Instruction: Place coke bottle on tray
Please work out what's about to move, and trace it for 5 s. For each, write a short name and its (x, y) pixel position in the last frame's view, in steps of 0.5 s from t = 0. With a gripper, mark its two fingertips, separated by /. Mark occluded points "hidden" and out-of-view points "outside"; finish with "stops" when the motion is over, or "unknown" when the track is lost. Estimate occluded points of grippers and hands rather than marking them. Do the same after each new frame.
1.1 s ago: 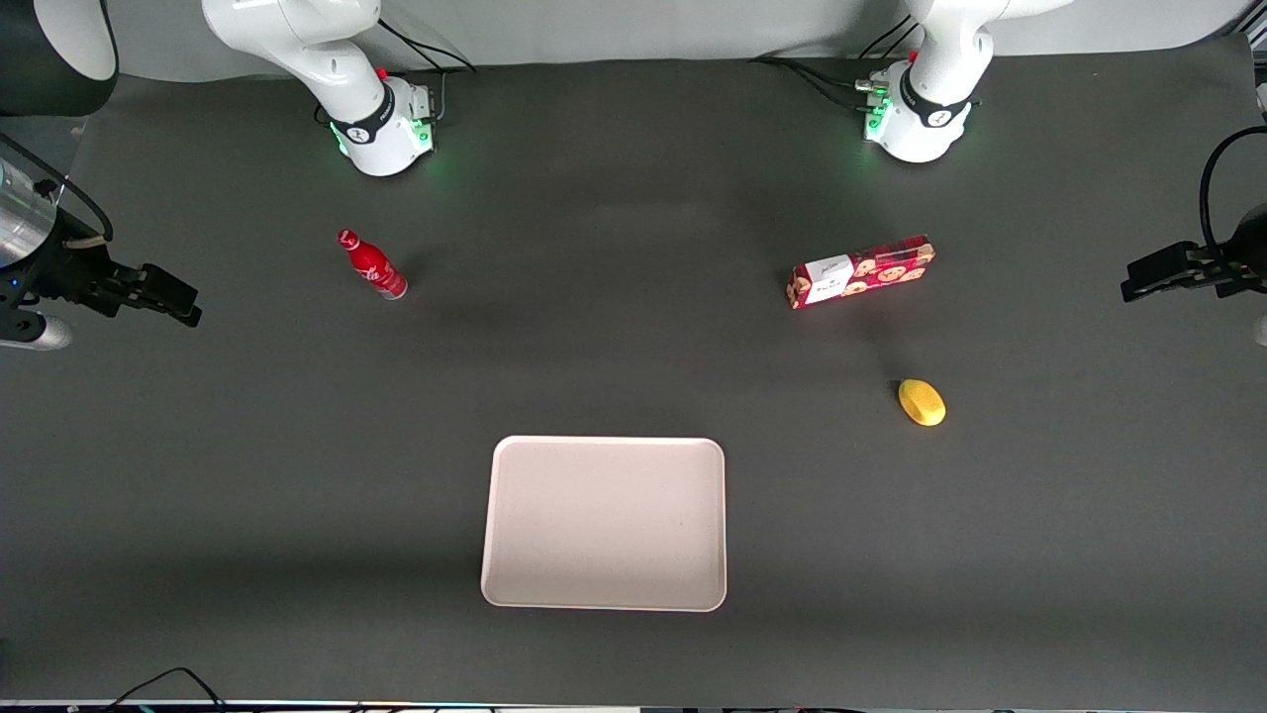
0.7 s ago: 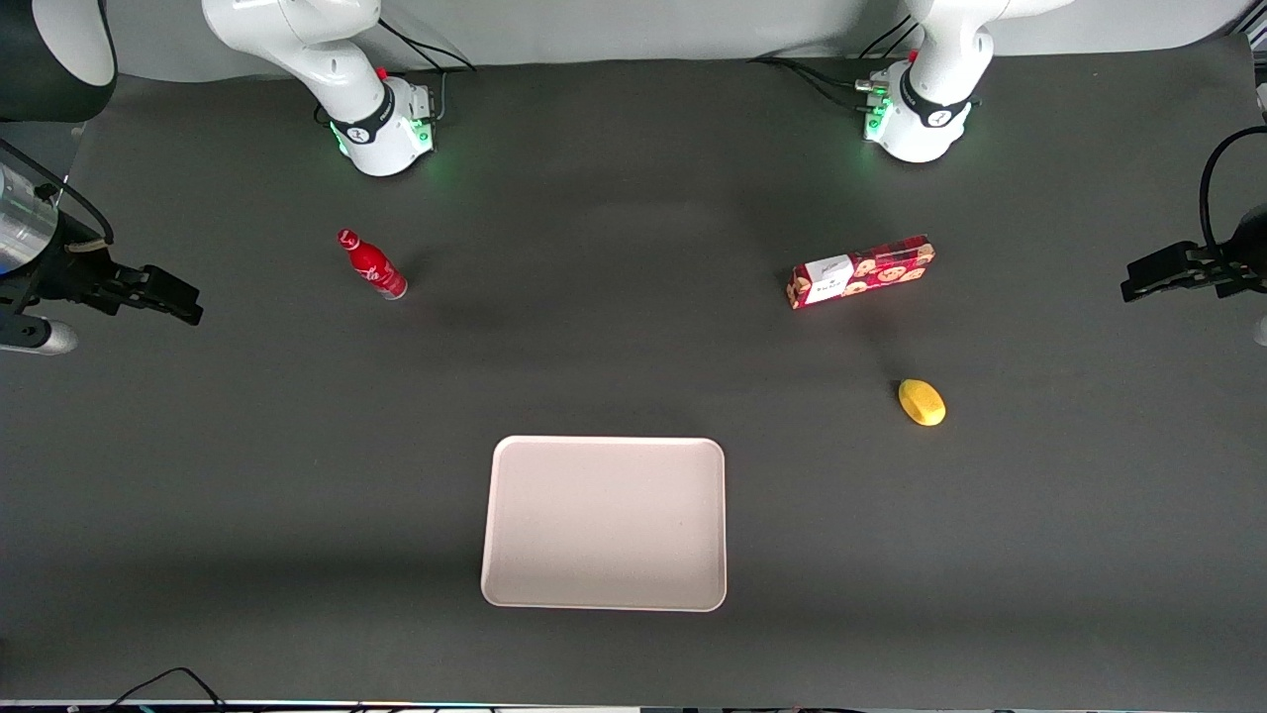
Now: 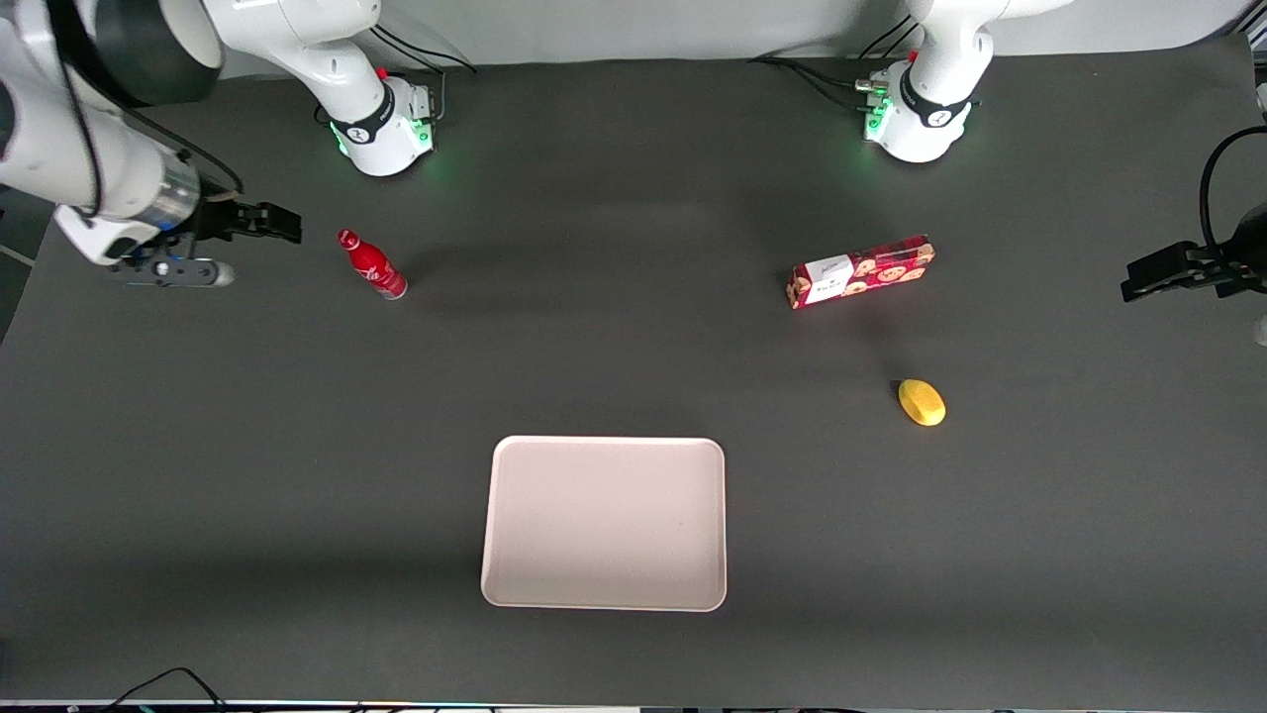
red coke bottle: (374, 265) (374, 265) (374, 265) (374, 265) (374, 266) (362, 273) (311, 283) (335, 333) (424, 419) (504, 497) (516, 507)
gripper: (234, 234)/(297, 236) (301, 238)/(357, 239) (317, 243)/(370, 244) (326, 238)/(375, 239) (344, 239)/(363, 240) (337, 244)/(355, 245) (270, 235)/(292, 235) (273, 271)/(299, 271) (405, 371)/(429, 372) (475, 467)/(495, 472) (484, 478)/(504, 484)

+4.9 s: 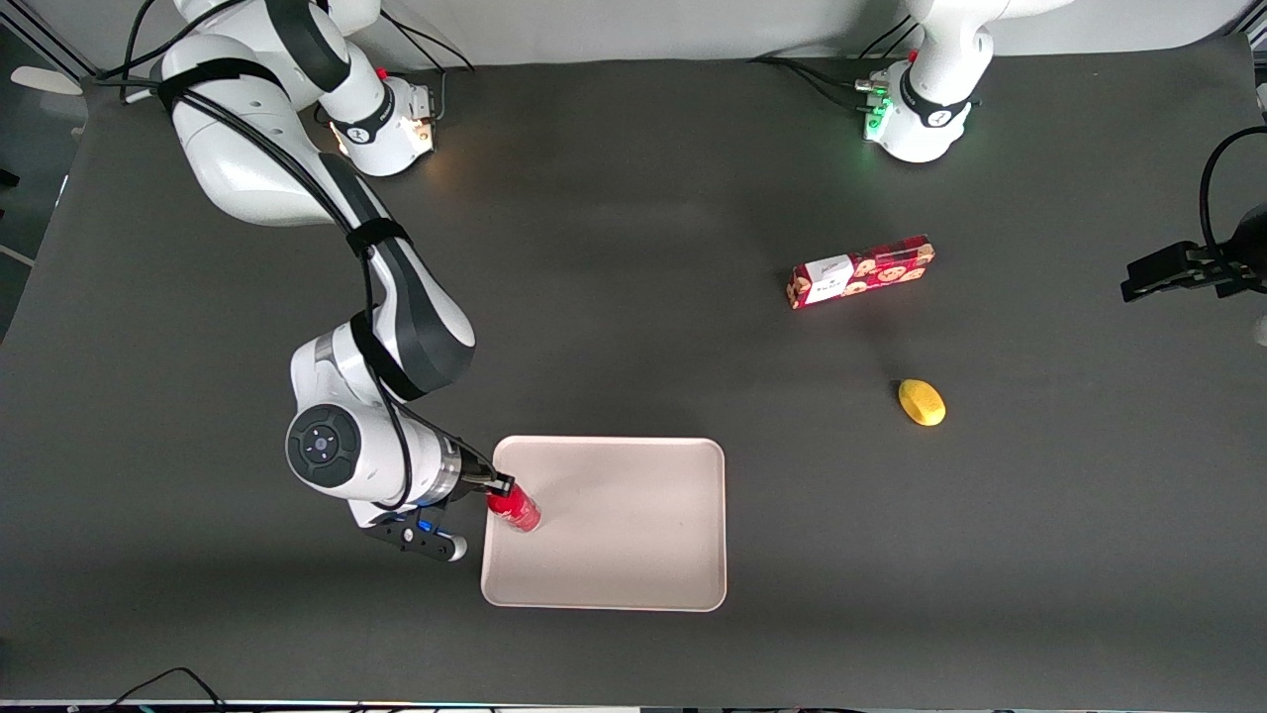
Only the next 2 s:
gripper: (485, 478)/(504, 484) (461, 478)/(512, 494) (344, 383)/(418, 390) (190, 287)/(268, 291) (173, 272)/(241, 277)

